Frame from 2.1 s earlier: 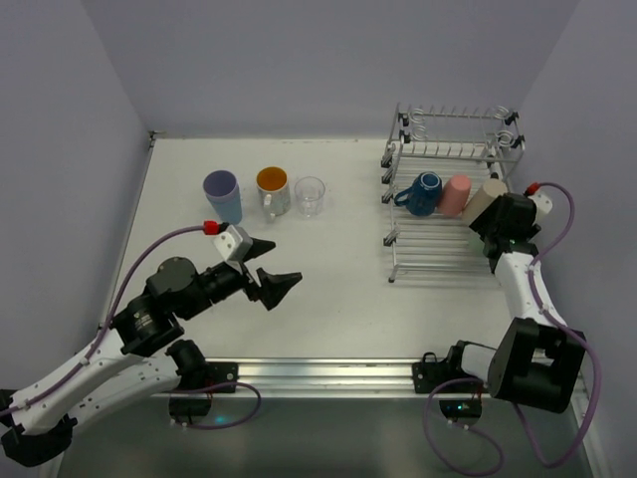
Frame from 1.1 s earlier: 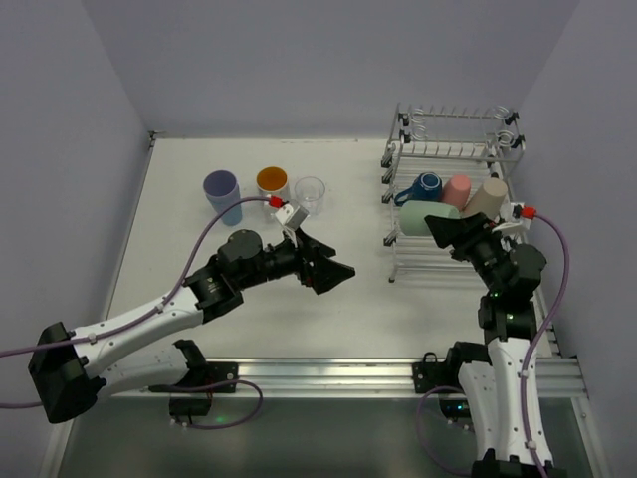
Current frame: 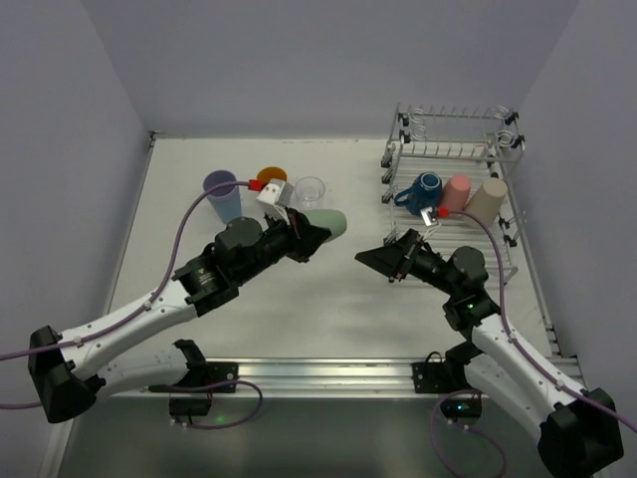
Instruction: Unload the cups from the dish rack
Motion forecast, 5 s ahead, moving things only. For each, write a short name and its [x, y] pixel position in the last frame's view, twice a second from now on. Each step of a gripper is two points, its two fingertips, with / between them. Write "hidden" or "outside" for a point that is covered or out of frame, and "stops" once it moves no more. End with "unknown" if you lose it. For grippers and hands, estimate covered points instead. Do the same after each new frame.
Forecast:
light green cup: [322, 224] hidden [239, 253] [238, 252] [238, 252] [238, 252] [238, 252] [238, 252] [238, 252] [238, 252] hidden
tall beige cup: [485, 203] [485, 203] [485, 203] [485, 203] [485, 203] [485, 203] [485, 203] [484, 203] [484, 203] [476, 205] [401, 222]
robot's left gripper: [328, 230]/[329, 231] [255, 259]/[257, 260] [255, 256]/[256, 256] [239, 248]/[269, 253] [242, 204]/[277, 212] [275, 240]/[299, 267] [273, 244]/[297, 275] [273, 243]/[298, 274] [273, 242]/[298, 271] [284, 246]/[309, 273] [331, 241]/[351, 255]
robot's right gripper: [357, 255]/[362, 256] [363, 260]/[379, 257] [364, 261]/[383, 259] [369, 249]/[392, 248] [432, 210]/[455, 219] [481, 195]/[508, 216] [481, 183]/[512, 199] [478, 187]/[506, 199] [483, 189]/[507, 200] [488, 191]/[508, 205] [421, 212]/[427, 213]

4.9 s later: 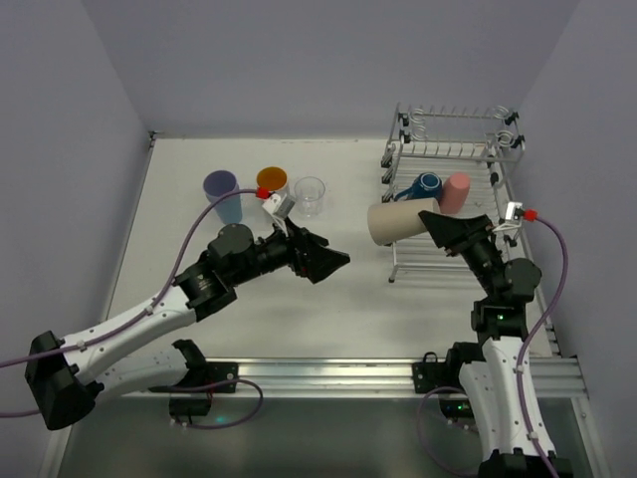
tall beige cup: [403, 220] [384, 236] [363, 235] [257, 148] [212, 160] [215, 168] [219, 180] [221, 187] stops
robot's left gripper: [328, 240]/[348, 256] [356, 235]/[371, 243] [366, 236]/[366, 236] [270, 144]/[274, 144] [224, 158]/[228, 157] [228, 165]/[231, 164] [233, 177]/[236, 177] [230, 189]/[245, 189] [213, 168]/[249, 167] [236, 161]/[272, 174] [262, 230]/[289, 252]
robot's right gripper: [423, 211]/[429, 213] [407, 225]/[407, 225] [388, 235]/[384, 236] [387, 244]/[393, 238] [380, 254]/[391, 250] [377, 257]/[389, 254] [376, 257]/[388, 254] [375, 257]/[388, 255] [378, 247]/[393, 244] [415, 212]/[436, 217] [428, 192]/[454, 202]

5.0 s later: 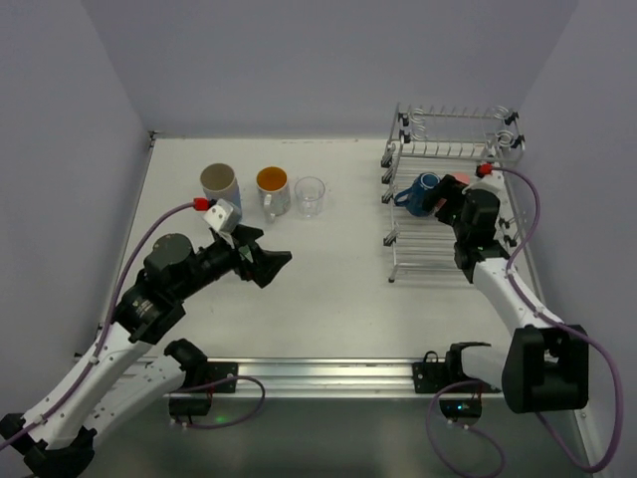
dark blue mug: [420, 194] [420, 194] [420, 194] [419, 194] [418, 197] [419, 201] [419, 201] [419, 201] [419, 206] [418, 215] [398, 222]
robot's left gripper: [263, 231]/[290, 253] [269, 237]/[294, 265] [271, 240]/[296, 269] [270, 242]/[296, 271] [269, 241]/[296, 270] [269, 241]/[295, 270] [269, 241]/[295, 270] [269, 242]/[296, 270] [271, 243]/[297, 271] [290, 248]/[315, 272] [333, 241]/[355, 252]
robot's right gripper: [427, 191]/[454, 202] [415, 174]/[445, 185] [415, 176]/[444, 188] [426, 174]/[446, 185] [423, 179]/[444, 186] [411, 174]/[435, 181] [415, 178]/[446, 188] [411, 190]/[441, 198] [414, 197]/[443, 205] [415, 204]/[444, 215] [394, 213]/[416, 217]

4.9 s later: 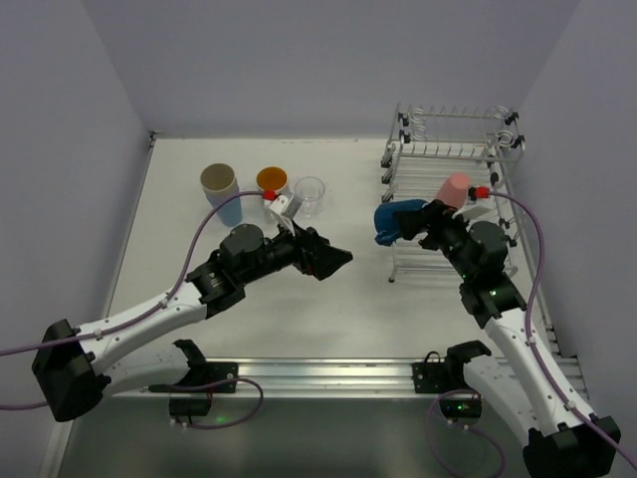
dark blue mug: [400, 220] [385, 234] [372, 238] [349, 237] [309, 245] [296, 247] stops
robot's left gripper: [329, 240]/[351, 254] [350, 228]/[366, 233] [361, 227]/[363, 227] [346, 230]/[347, 231] [313, 241]/[314, 241] [307, 247]/[309, 247] [304, 241]/[308, 243] [294, 229]/[322, 243] [290, 204]/[324, 222] [285, 215]/[316, 235] [287, 215]/[317, 238]
robot's right gripper: [397, 211]/[419, 217] [383, 228]/[395, 226] [374, 234]/[379, 232] [369, 237]/[377, 235] [375, 233]/[393, 231] [383, 236]/[407, 236] [405, 220]/[435, 226] [436, 206]/[465, 217] [446, 181]/[474, 191] [446, 175]/[474, 184] [451, 177]/[473, 183]

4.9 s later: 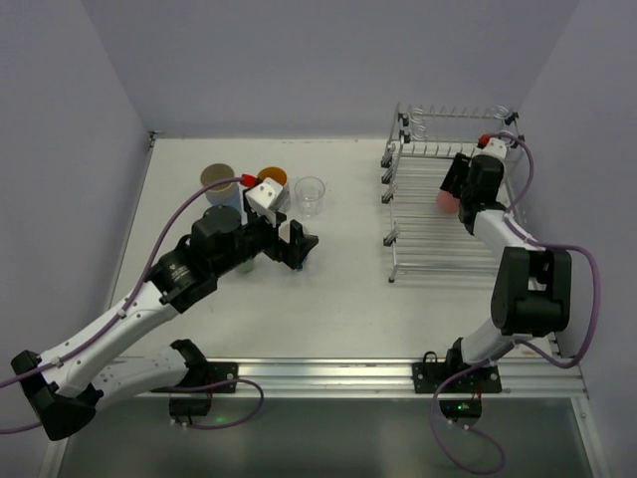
pink cup: [455, 193] [454, 199] [408, 217] [381, 233] [368, 228] [284, 205] [242, 220] [233, 237] [236, 243] stops
robot's left gripper: [286, 216]/[317, 238] [295, 217]/[324, 240] [338, 221]/[358, 236] [361, 230]/[371, 235] [365, 231]/[365, 231] [290, 201]/[292, 201] [232, 225]/[234, 225] [244, 238]/[245, 239] [250, 250]/[252, 250] [238, 244]/[264, 249] [234, 209]/[271, 214]
robot's right gripper: [450, 177]/[472, 184] [458, 183]/[479, 192] [419, 207]/[426, 210] [397, 224]/[397, 221] [389, 224]/[389, 223] [385, 236]/[392, 232] [380, 244]/[391, 241] [379, 248]/[390, 244] [378, 248]/[390, 245] [378, 249]/[390, 247] [383, 242]/[397, 238]

